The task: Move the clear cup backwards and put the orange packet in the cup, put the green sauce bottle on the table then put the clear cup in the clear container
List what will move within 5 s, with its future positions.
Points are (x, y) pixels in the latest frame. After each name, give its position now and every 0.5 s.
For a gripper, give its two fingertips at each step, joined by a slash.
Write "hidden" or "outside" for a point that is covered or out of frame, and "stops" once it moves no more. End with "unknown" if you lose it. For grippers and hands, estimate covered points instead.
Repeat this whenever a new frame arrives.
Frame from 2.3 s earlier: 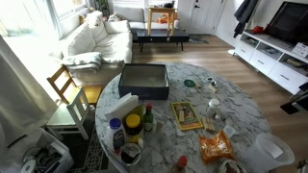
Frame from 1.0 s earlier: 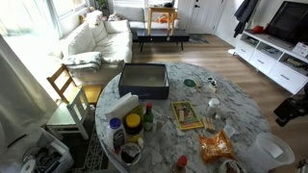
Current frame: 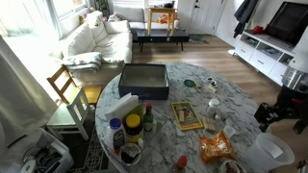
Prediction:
clear plastic cup: (269, 154) (269, 154) (269, 154) (268, 154) (265, 153) (256, 146) (247, 140) (225, 145) (212, 141) (201, 139) (189, 138)
gripper: (293, 130)/(262, 130) (292, 139)/(259, 133) (276, 141)/(248, 132) (263, 144)/(244, 137) (255, 140)/(251, 139) (259, 135)/(258, 134) (238, 125)/(237, 124) (214, 135)/(212, 135) (205, 130)/(204, 130) (187, 128)/(186, 128) (184, 135)/(182, 136)

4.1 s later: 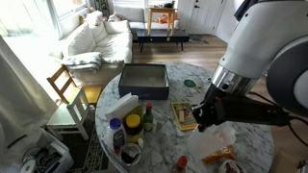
clear plastic cup: (210, 140) (199, 139) (188, 137) (183, 137) stops
orange snack packet: (217, 148) (217, 148) (217, 148) (217, 148) (217, 148) (217, 148) (217, 148) (217, 148) (217, 148) (215, 148) (211, 137)
gripper: (201, 129)/(200, 129) (186, 129)/(185, 129) (184, 135)/(180, 136) (186, 114)/(170, 116) (213, 114)/(193, 112) (232, 126)/(213, 123) (237, 133)/(219, 129) (238, 140)/(221, 135) (229, 144)/(218, 141) (221, 145)/(218, 145) (215, 132)/(215, 132)

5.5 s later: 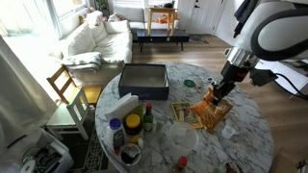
clear plastic cup: (183, 137) (183, 137) (183, 137) (183, 137) (186, 137) (189, 138) (191, 140) (193, 142) (195, 143) (192, 140) (191, 139)
orange snack packet: (211, 111) (197, 108) (188, 114) (186, 122) (189, 126) (191, 129) (194, 129) (196, 129) (198, 135) (195, 134) (194, 133)
gripper: (215, 103)/(215, 103) (200, 97)/(200, 97) (193, 106)/(193, 106) (192, 114)/(192, 114) (193, 118)/(193, 119) (195, 121)/(195, 121) (197, 122)/(197, 123) (200, 120)/(201, 123) (200, 115)/(205, 130) (201, 115)/(206, 135) (199, 113)/(201, 132)

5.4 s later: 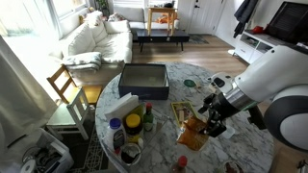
green sauce bottle: (148, 118) (148, 118) (148, 118) (148, 118) (148, 118) (148, 118) (148, 118) (148, 118) (148, 115) (149, 109) (152, 100)
gripper: (199, 113)/(201, 133) (190, 93)/(192, 112) (178, 95)/(175, 112) (167, 98)/(161, 112) (165, 97)/(158, 110) (160, 98)/(152, 111) (154, 101)/(146, 111) (149, 104)/(144, 110) (147, 104)/(144, 107) (148, 95)/(145, 98) (153, 80)/(149, 82)

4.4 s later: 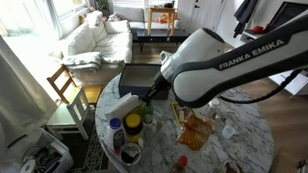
green sauce bottle: (148, 111) (152, 102) (155, 93) (168, 86) (187, 82) (195, 91) (197, 93) (199, 96) (201, 98) stops
gripper: (147, 97)/(144, 100) (152, 83)/(148, 85) (154, 75)/(150, 76) (170, 64)/(166, 65) (188, 68)/(184, 70) (197, 79)/(192, 81) (202, 83)/(198, 84) (204, 84)/(195, 85) (204, 77)/(189, 80) (202, 83)/(188, 88) (219, 104)/(208, 112)

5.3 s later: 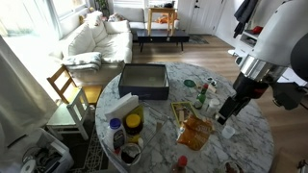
clear plastic cup: (191, 139) (191, 139) (191, 139) (191, 139) (191, 139) (193, 141) (193, 145) (193, 139) (192, 122) (177, 110) (164, 101)
orange snack packet: (195, 133) (195, 133) (195, 133) (195, 133) (194, 133) (194, 133) (193, 141) (194, 135) (194, 114) (182, 101) (171, 89)
gripper: (233, 114)/(221, 122) (234, 117)/(222, 125) (231, 138)/(214, 144) (224, 142)/(204, 145) (216, 143)/(200, 144) (211, 145)/(204, 146) (206, 142)/(205, 143) (207, 138)/(206, 138) (207, 117)/(206, 117) (195, 98)/(194, 98) (181, 95)/(180, 95)

